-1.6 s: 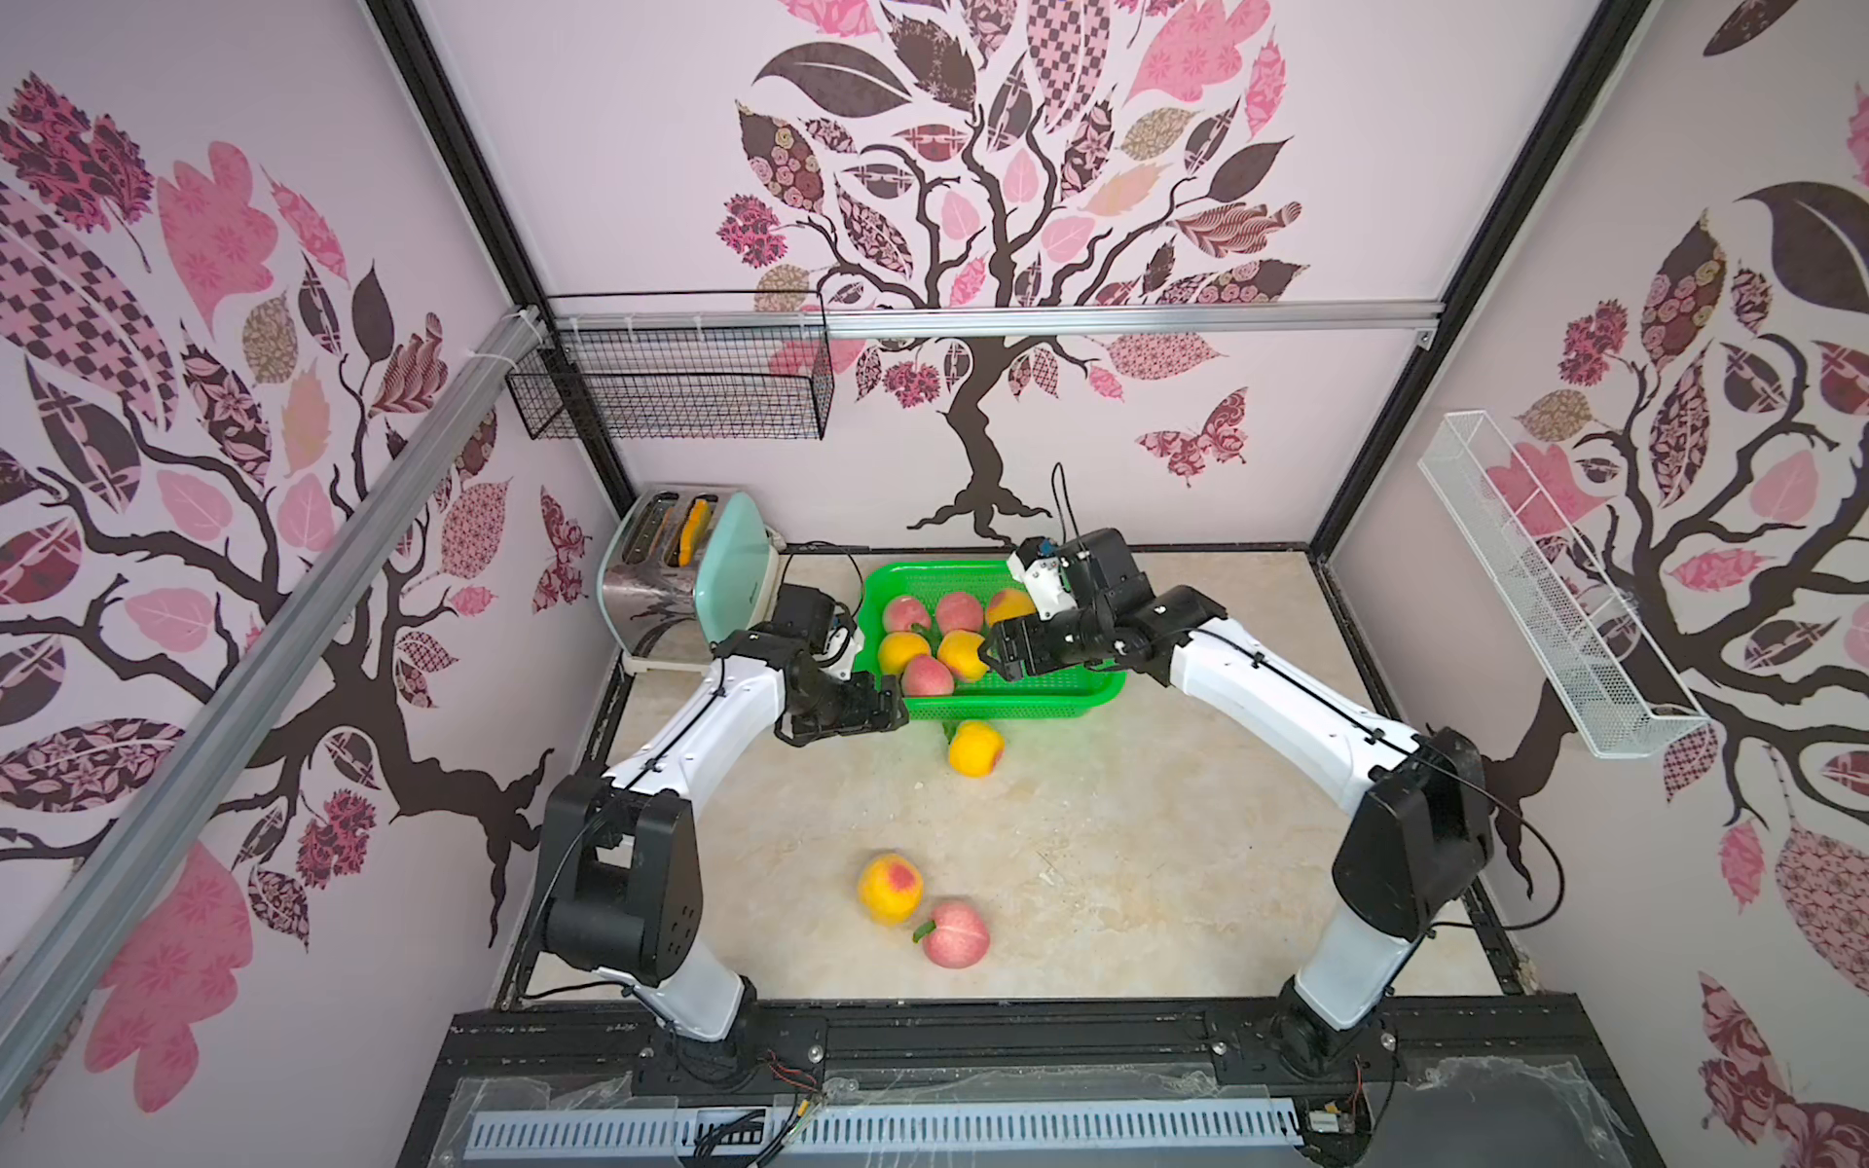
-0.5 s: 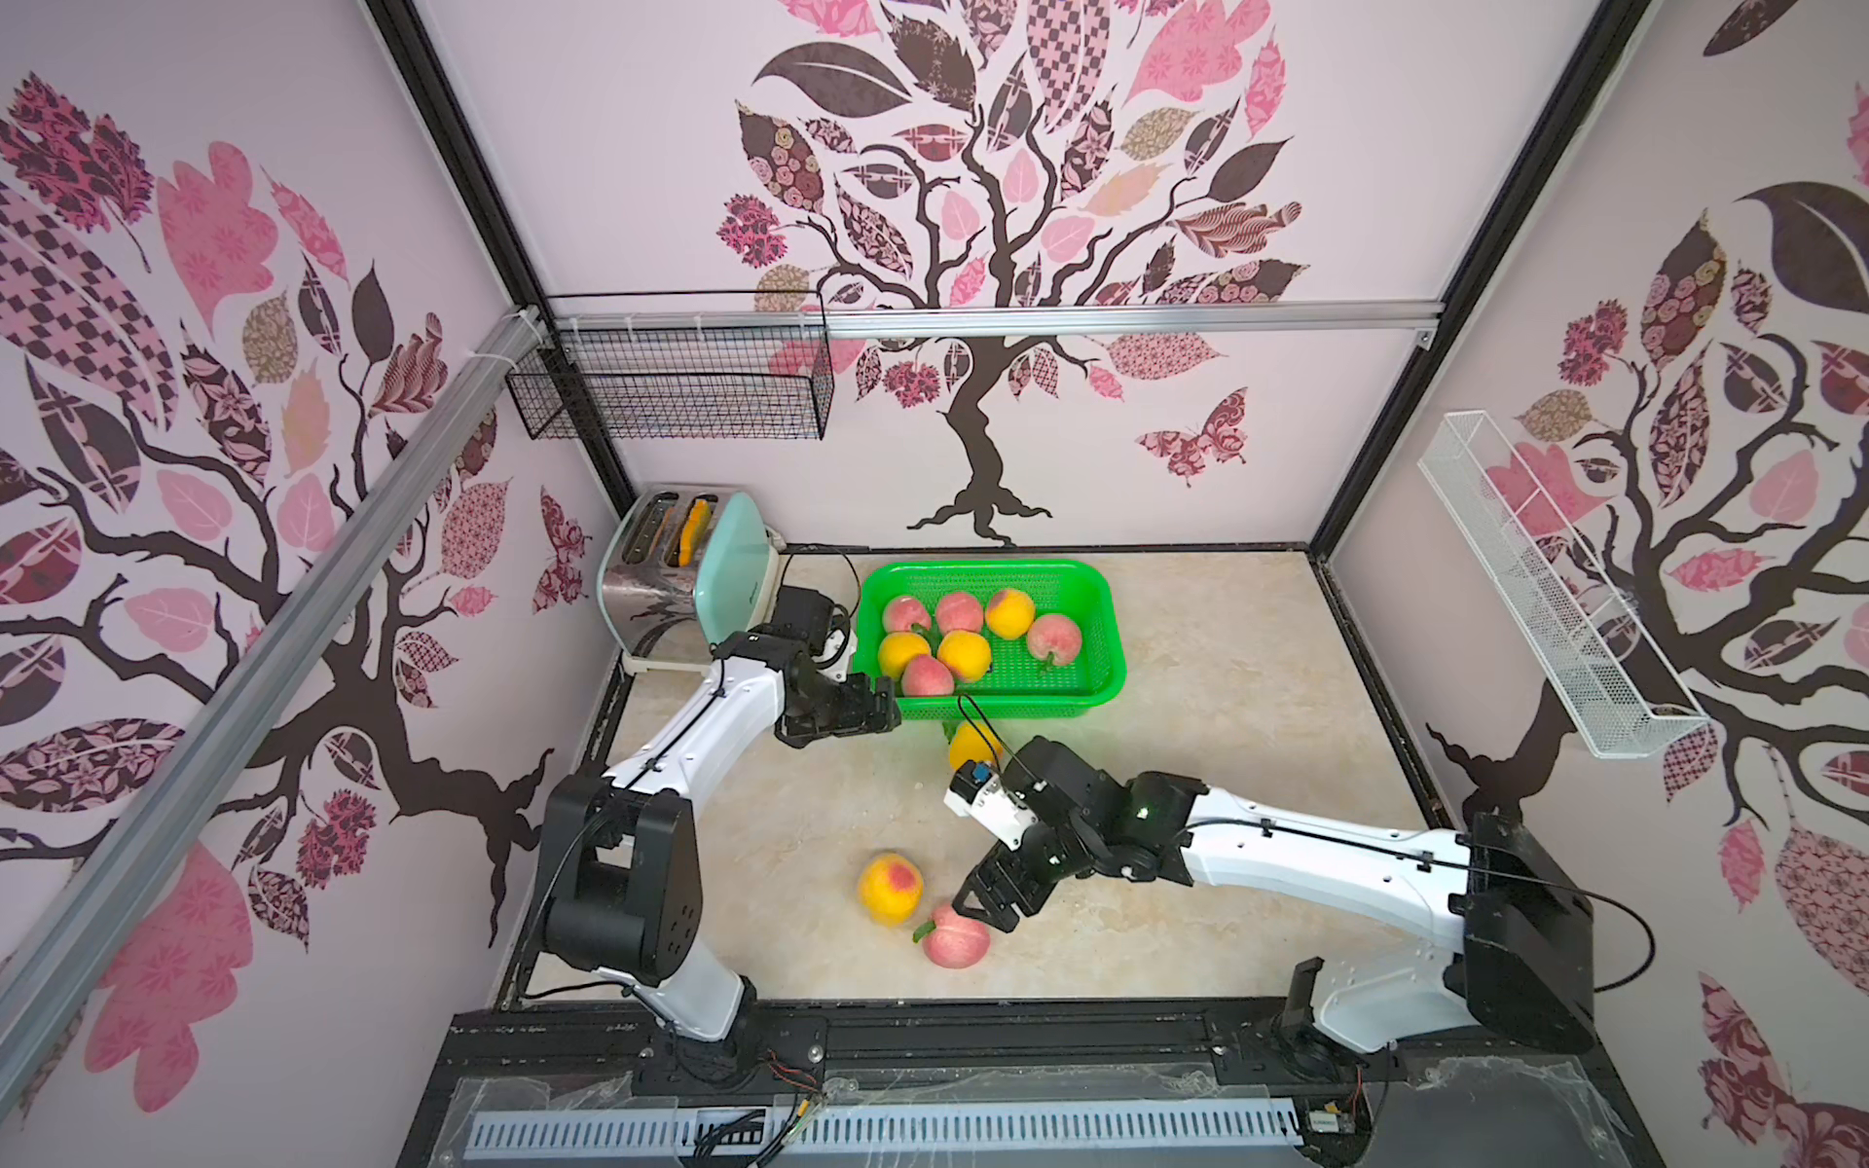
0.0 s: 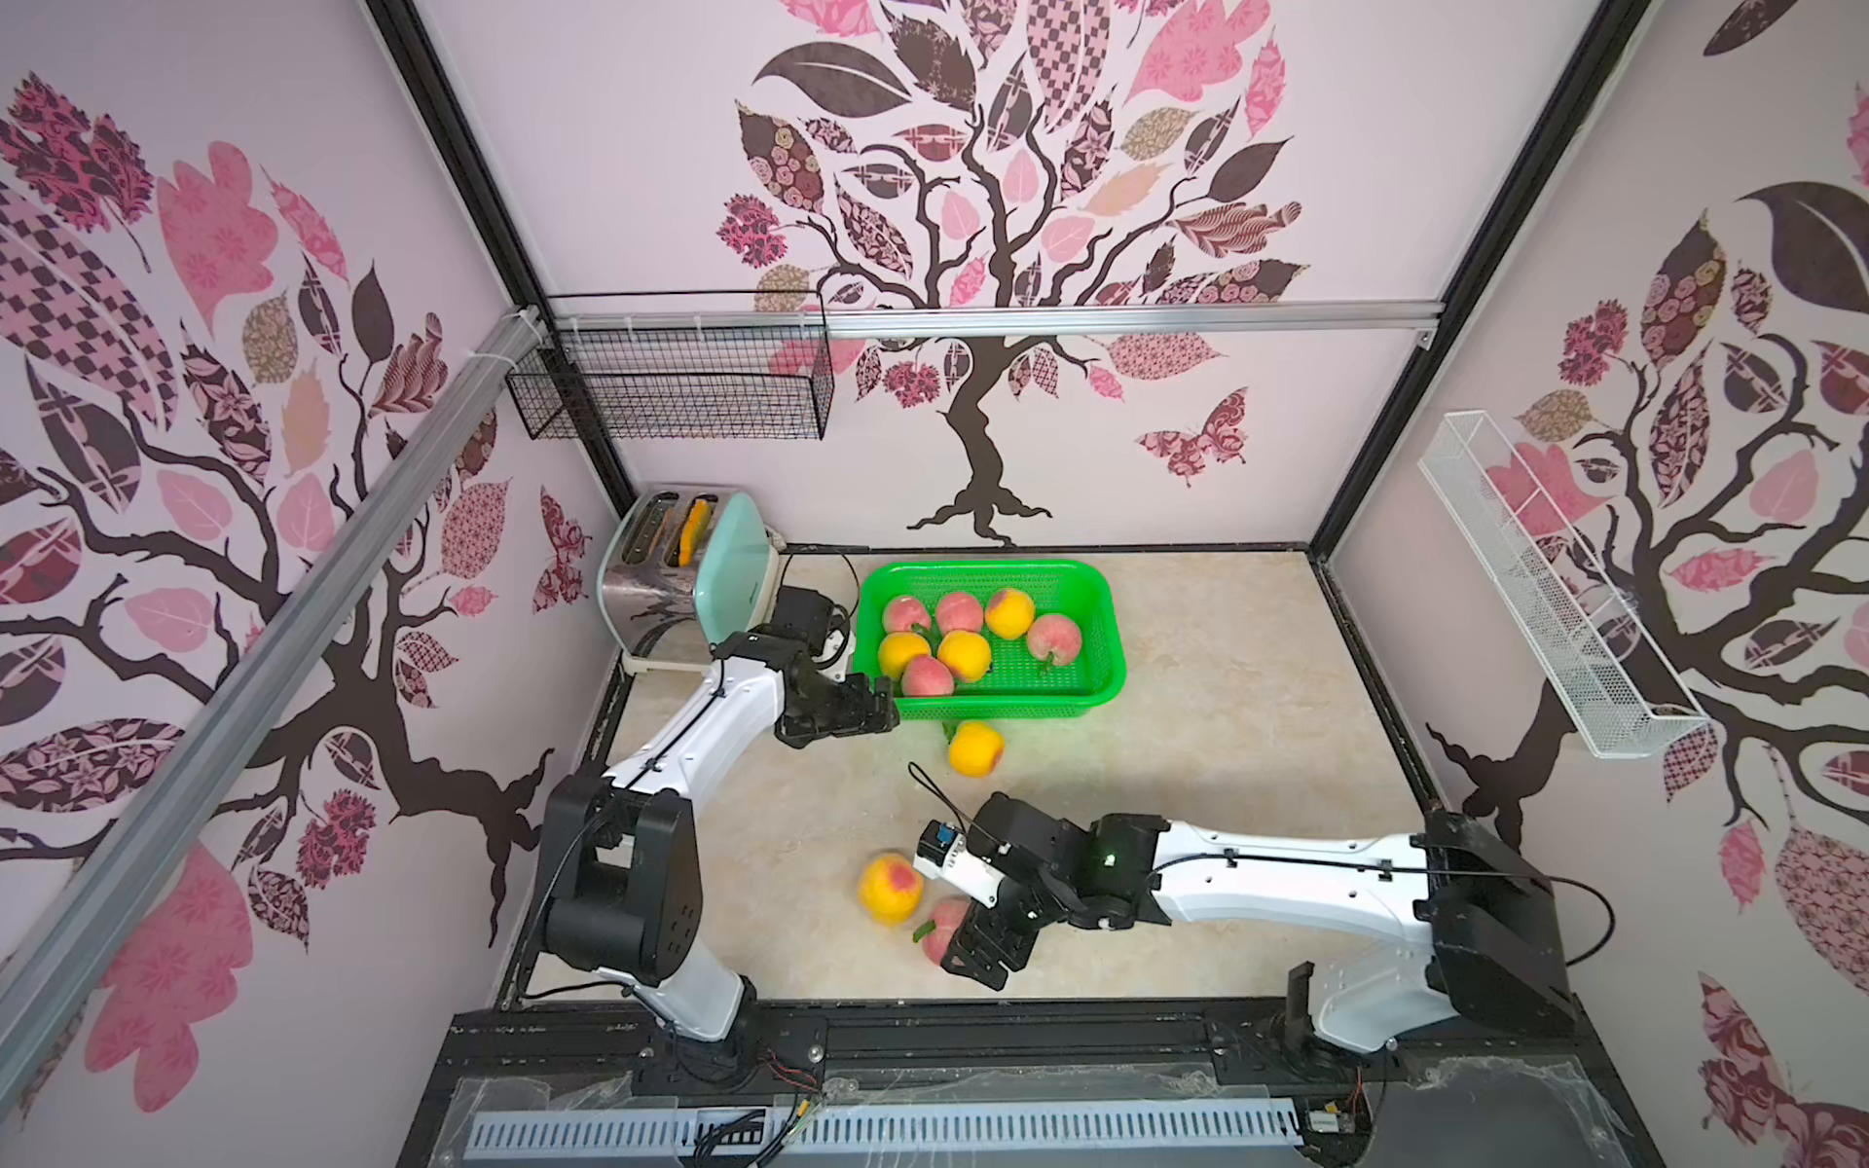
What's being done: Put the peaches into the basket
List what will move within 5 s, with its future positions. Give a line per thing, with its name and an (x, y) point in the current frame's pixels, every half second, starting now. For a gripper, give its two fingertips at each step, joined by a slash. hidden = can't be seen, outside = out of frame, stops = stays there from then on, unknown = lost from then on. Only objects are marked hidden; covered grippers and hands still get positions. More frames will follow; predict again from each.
pink peach with leaf: (955, 934) (955, 934) (955, 934) (952, 929) (952, 814) (978, 693) (1015, 634) (1021, 644) (1018, 660) stops
robot's right gripper: (945, 967)/(975, 903) (936, 967)/(967, 899) (939, 976)/(969, 909) (941, 959)/(966, 904) (930, 853)/(961, 799) (957, 716)/(999, 678) (990, 622)/(1033, 606) (991, 655)/(1033, 642) (992, 661)/(1039, 646) (990, 661)/(1040, 645) (991, 634)/(1043, 617)

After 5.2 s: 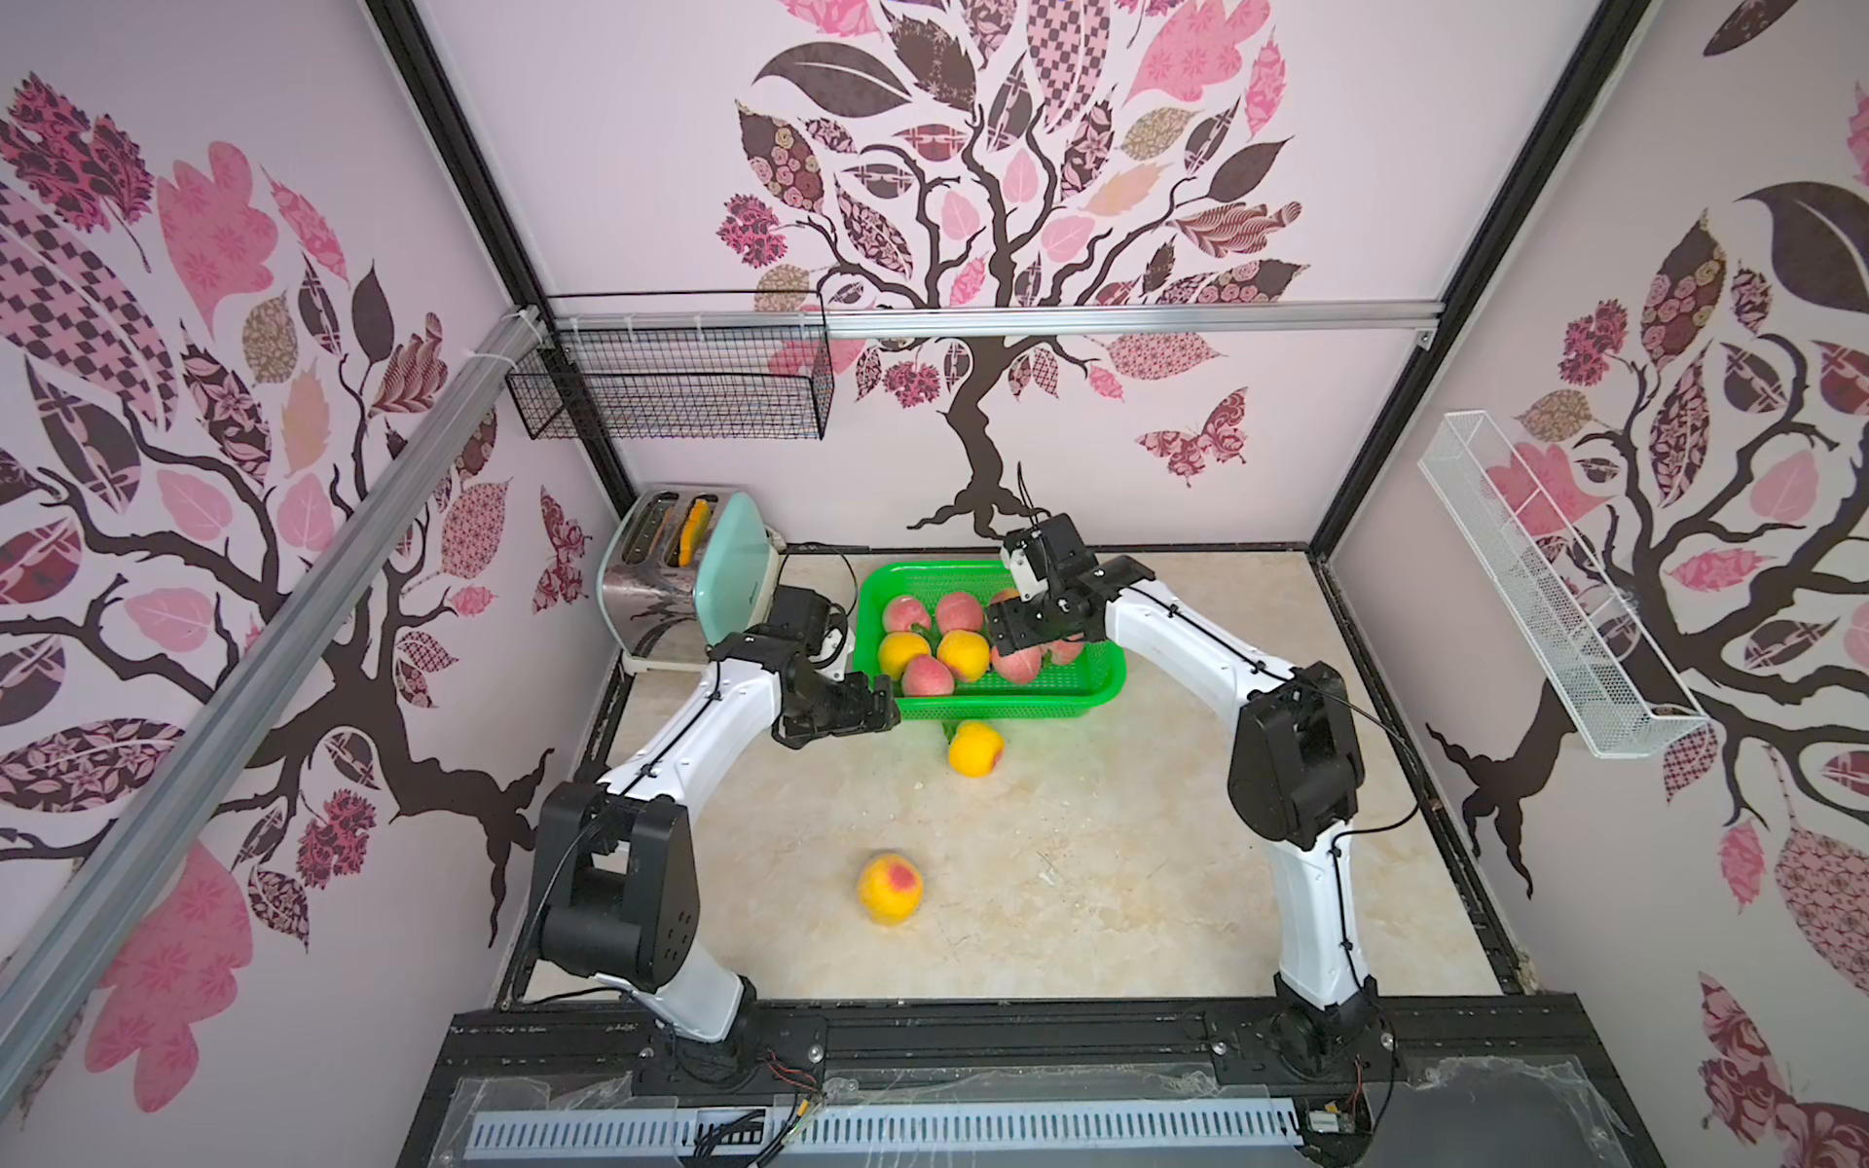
robot's left gripper: (834, 729)/(897, 719) (834, 727)/(898, 718) (853, 734)/(917, 732) (892, 738)/(954, 741) (921, 736)/(981, 744) (930, 756)/(989, 763) (941, 747)/(999, 755) stops
robot's right gripper: (991, 633)/(1043, 617) (997, 633)/(1050, 618) (1029, 689)/(1082, 674) (1050, 706)/(1105, 694) (1071, 718)/(1125, 709) stops

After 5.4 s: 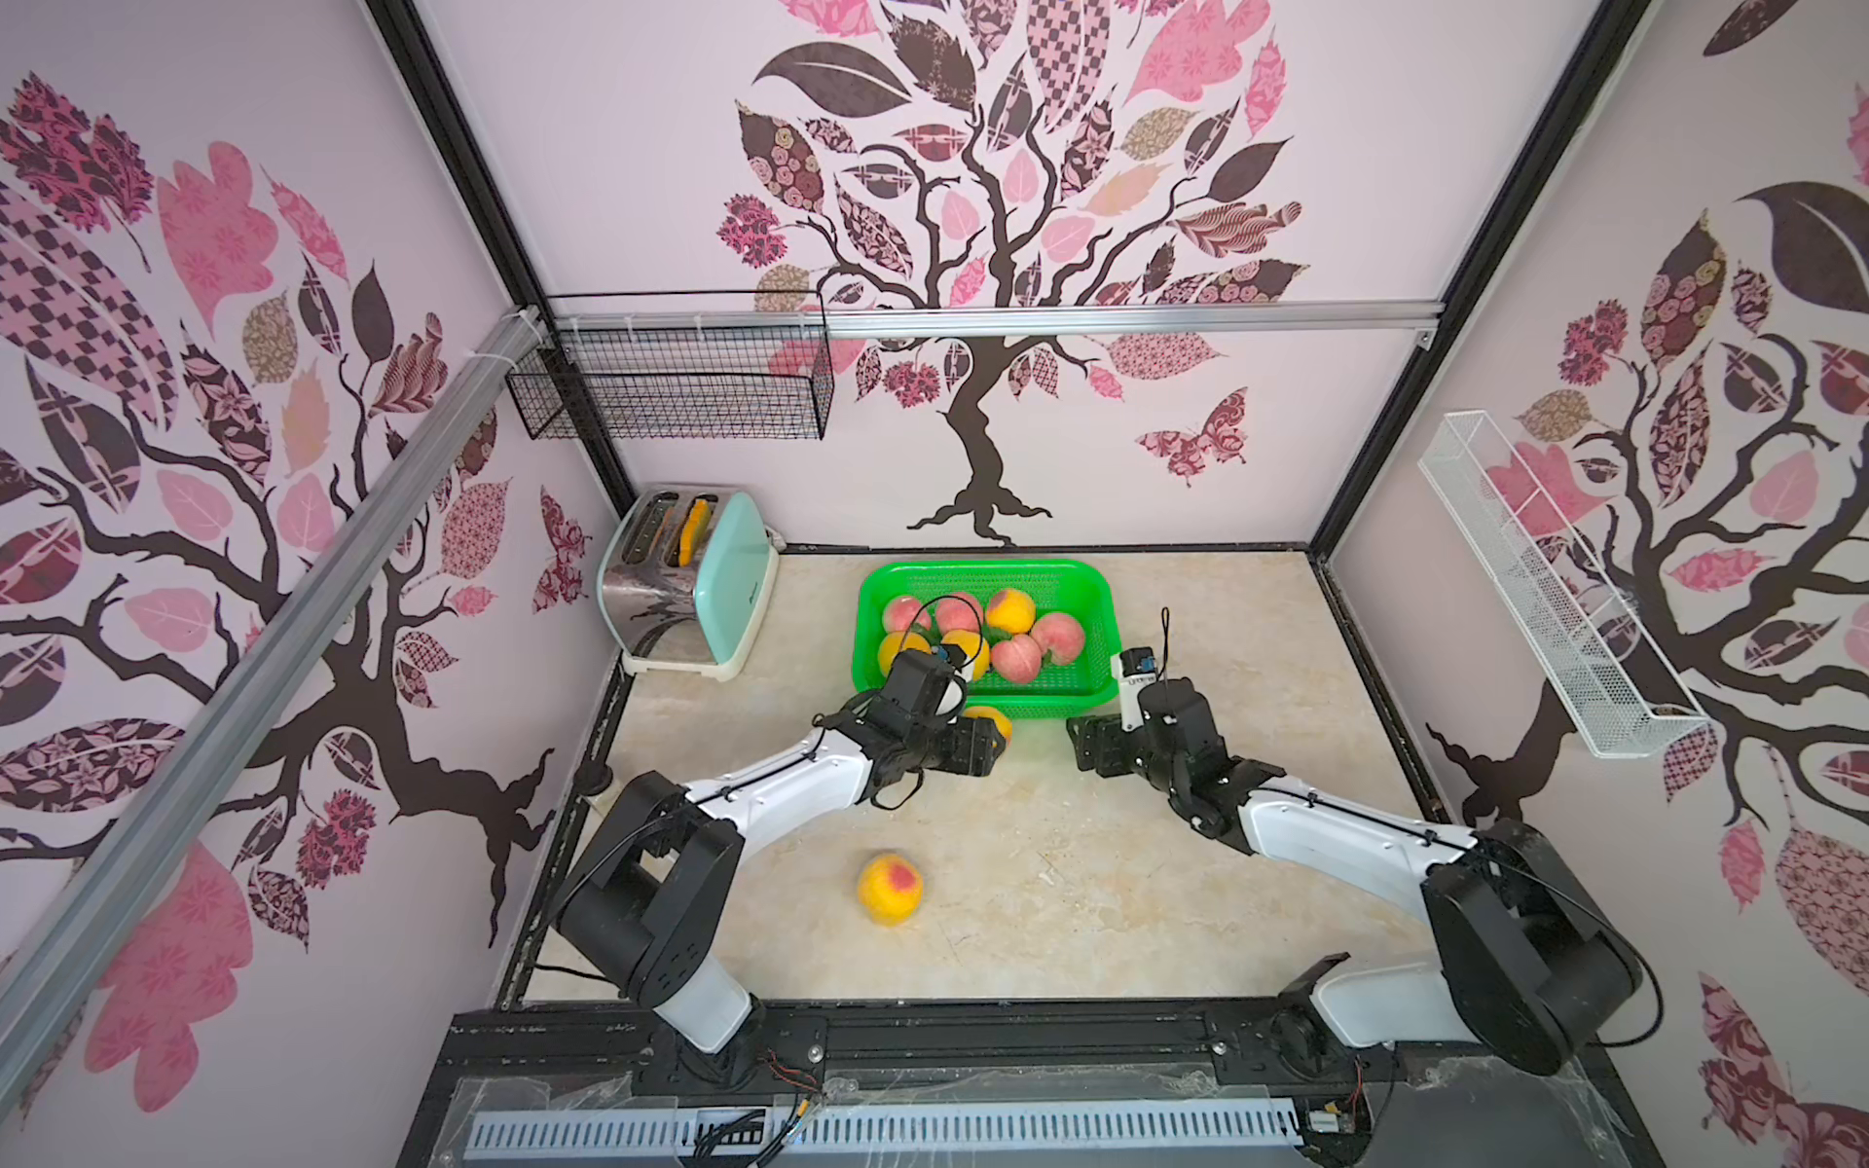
yellow peach: (984, 733) (996, 718) (1004, 662) stops
robot's left gripper: (959, 740)/(1003, 746) (968, 724)/(1013, 731) (969, 666)/(1018, 681) (986, 626)/(1033, 644) (971, 642)/(1018, 656) (941, 657)/(991, 670) (902, 700)/(957, 713) (861, 784)/(923, 789) (841, 854)/(905, 841) (850, 885)/(912, 858) (858, 901)/(921, 871)

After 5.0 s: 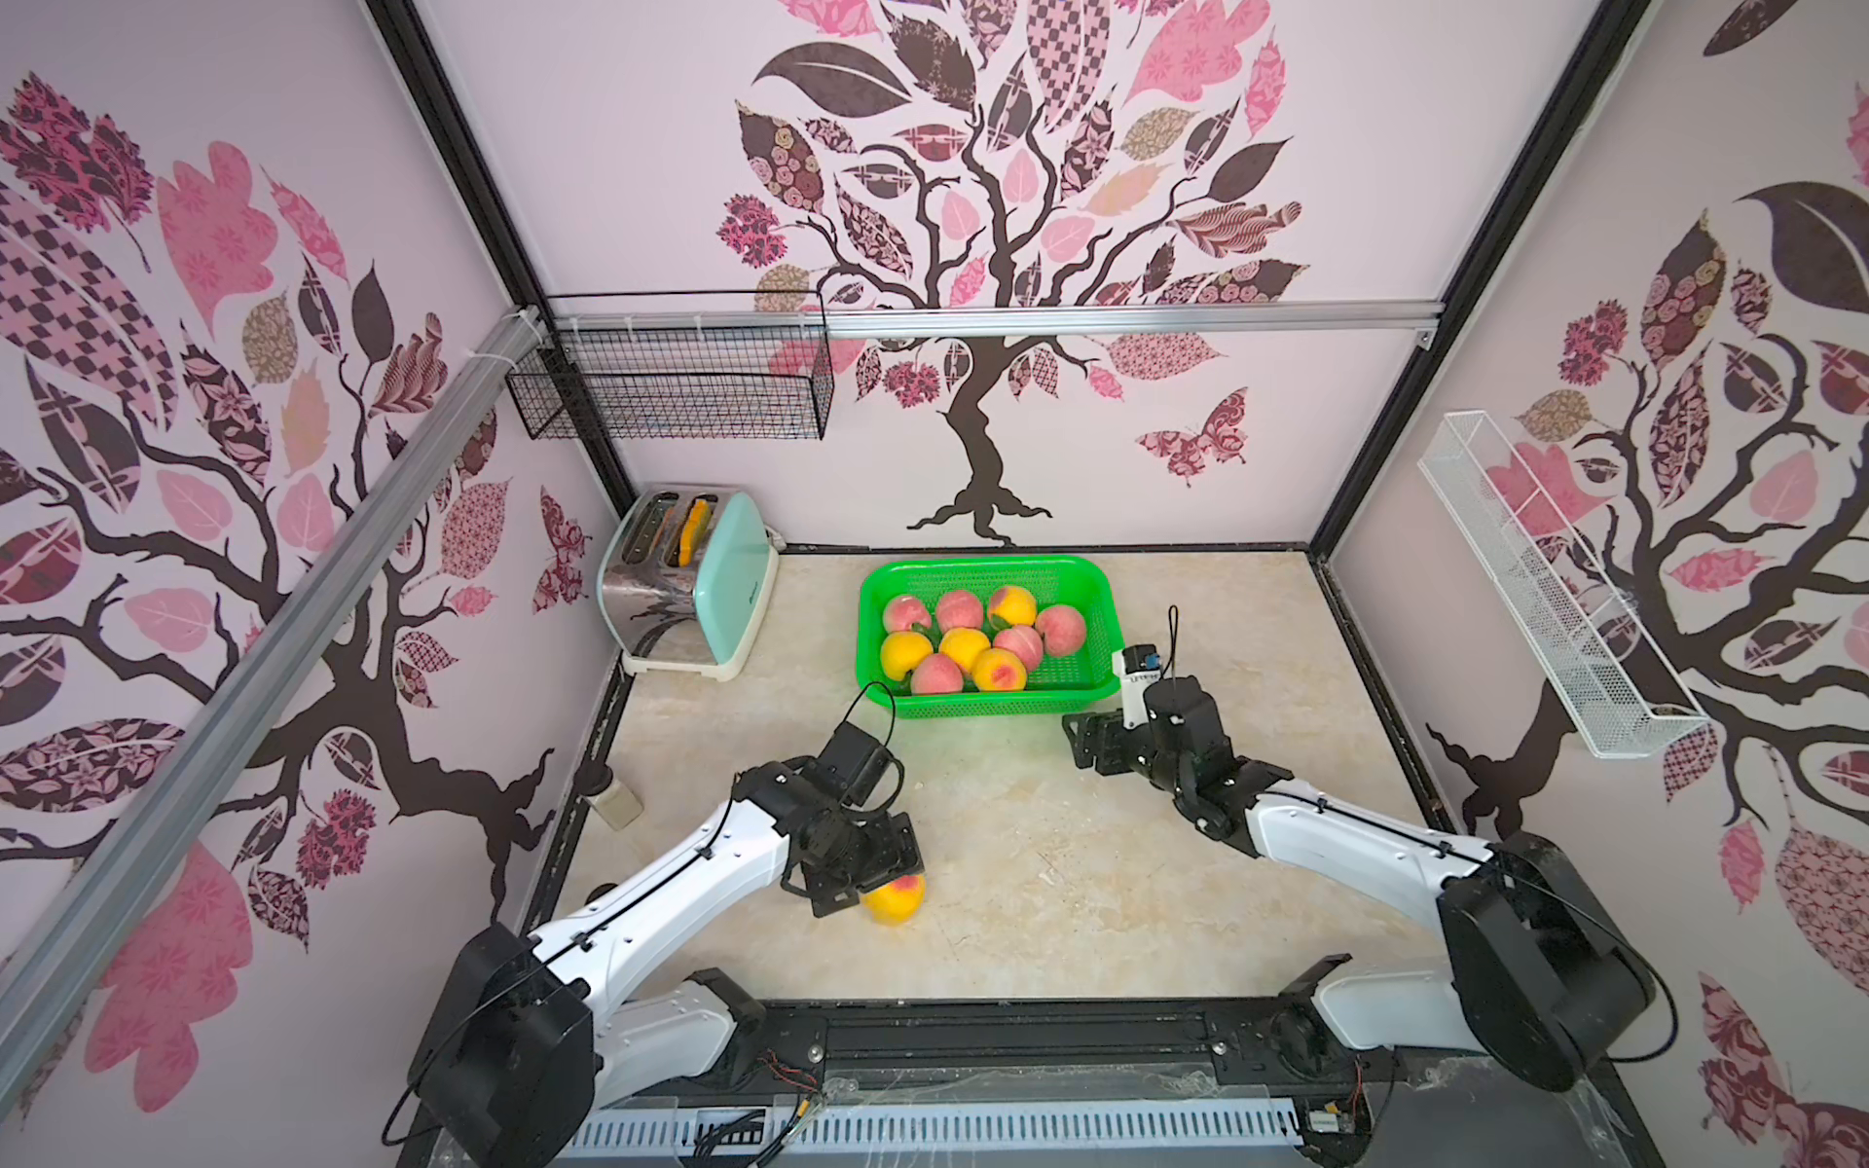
yellow peach with red blush: (894, 888) (894, 879) (908, 856) (936, 733) (1009, 606) (1066, 633) (1061, 666) stops
robot's left gripper: (858, 901)/(921, 871) (869, 904)/(925, 875) (891, 875)/(935, 855) (914, 751)/(958, 737) (990, 619)/(1030, 608) (1043, 642)/(1083, 637) (1032, 676)/(1074, 671) (1025, 671)/(1087, 665) (1006, 628)/(1072, 628) (824, 670)/(893, 655) (679, 734)/(746, 689)
robot's right gripper: (1064, 720)/(1116, 714) (1064, 720)/(1117, 714) (1064, 720)/(1117, 714) (1065, 719)/(1118, 713) (1075, 714)/(1131, 710) (1092, 708)/(1148, 711) (1090, 708)/(1146, 711) (1086, 710)/(1141, 712) (1087, 708)/(1142, 710) (1115, 676)/(1178, 678) (1211, 613)/(1299, 633)

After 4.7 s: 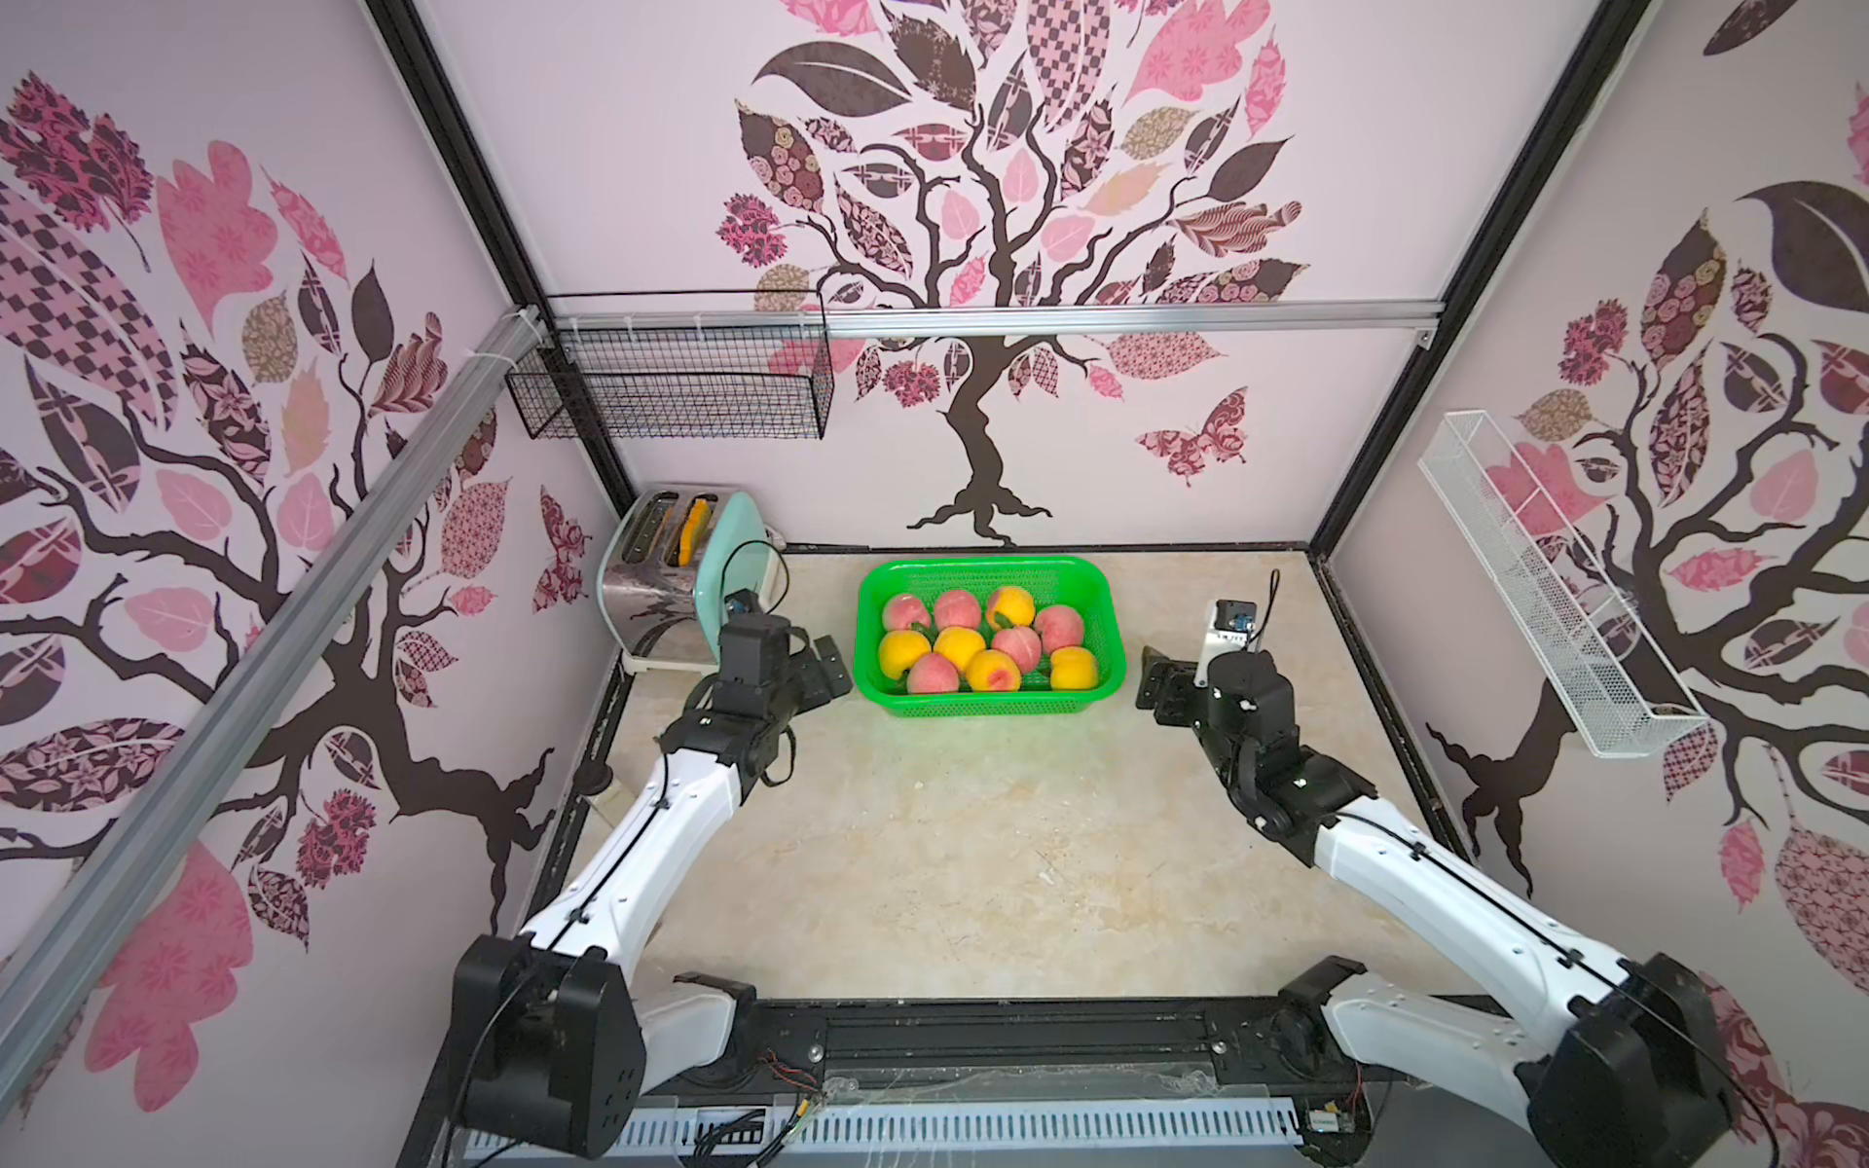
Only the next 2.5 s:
robot's left gripper: (769, 679)/(837, 653) (656, 745)/(721, 697) (626, 777)/(690, 728) (681, 716)/(748, 691) (726, 699)/(793, 691) (729, 700)/(797, 696)
robot's right gripper: (1146, 650)/(1217, 656) (1243, 616)/(1328, 645) (1278, 688)/(1355, 725) (1214, 699)/(1288, 714) (1196, 688)/(1268, 696) (1194, 691)/(1266, 698)

